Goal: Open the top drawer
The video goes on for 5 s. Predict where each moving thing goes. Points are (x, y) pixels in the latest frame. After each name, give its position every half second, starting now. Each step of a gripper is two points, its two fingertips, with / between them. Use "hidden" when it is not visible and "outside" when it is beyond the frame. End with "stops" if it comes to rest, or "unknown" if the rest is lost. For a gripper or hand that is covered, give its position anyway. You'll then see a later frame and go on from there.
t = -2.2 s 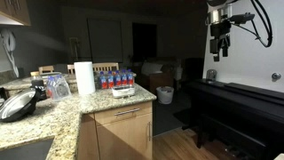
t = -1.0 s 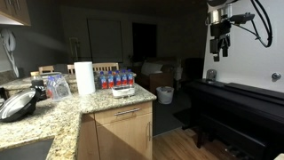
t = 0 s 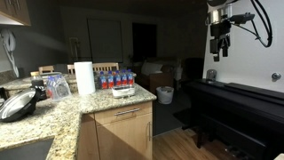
gripper: (225, 57)/(217, 61) (222, 57)/(214, 62) (208, 61)/(201, 66) (192, 69)/(189, 73) (180, 79)/(181, 82) (170, 87)/(176, 89) (168, 99)/(179, 100) (164, 100)/(173, 103) (150, 105)/(156, 111) (147, 109)/(154, 116) (149, 118)/(156, 127)

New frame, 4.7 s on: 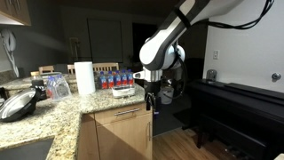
gripper: (148, 111)/(155, 118) (148, 119)/(155, 129) (145, 114)/(151, 125) (142, 108)/(147, 120) (147, 117)/(149, 126) (146, 117)/(148, 127) (146, 117)/(149, 127) (142, 120)/(147, 132) (130, 104)/(135, 116) (127, 105)/(132, 117) (125, 106)/(130, 117)

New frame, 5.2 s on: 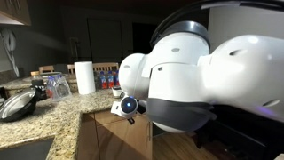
gripper: (124, 109)/(130, 120) (126, 114)/(133, 124) (118, 114)/(123, 124) (121, 110)/(126, 120) (126, 111)/(131, 121) (126, 111)/(130, 119) (126, 111)/(128, 114) (126, 111)/(127, 113) (126, 111)/(127, 113) (125, 111)/(126, 113) (124, 111)/(124, 113)

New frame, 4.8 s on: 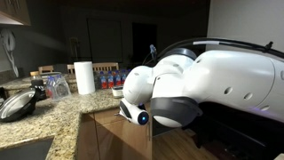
wooden drawer with metal handle: (124, 114) (124, 114) (124, 115) (125, 117) (126, 119) (128, 121) stops
gripper: (125, 111)/(125, 113) (124, 112)/(124, 114) (124, 113)/(124, 115) (125, 115)/(125, 116) (127, 119)/(127, 121) (125, 124)/(126, 129) (113, 138)/(116, 152) (109, 134)/(113, 151) (123, 127)/(130, 142) (135, 137)/(147, 150) (133, 150)/outside

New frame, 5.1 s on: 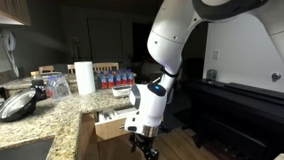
gripper: (134, 152)/outside (133, 152)/outside (126, 137)/(135, 153) (120, 115)/(120, 132) (123, 94)/(117, 106) (123, 92)/(116, 105) (130, 86)/(121, 95) (138, 92)/(127, 98) (138, 96)/(127, 100) (142, 107)/(131, 111) (138, 107)/(127, 110)

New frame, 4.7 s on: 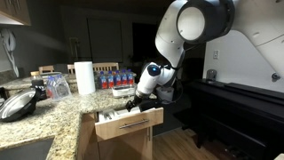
wooden drawer with metal handle: (128, 121) (128, 121) (128, 121) (129, 122) (130, 124) (133, 128) (134, 130) stops
gripper: (140, 107)/(129, 111) (138, 108)/(127, 112) (142, 110)/(131, 113) (141, 112)/(129, 114) (140, 116)/(128, 118) (145, 122)/(133, 125) (152, 118)/(140, 122) (150, 90)/(138, 93) (155, 97)/(143, 101) (170, 112)/(157, 115) (182, 118)/(170, 122)

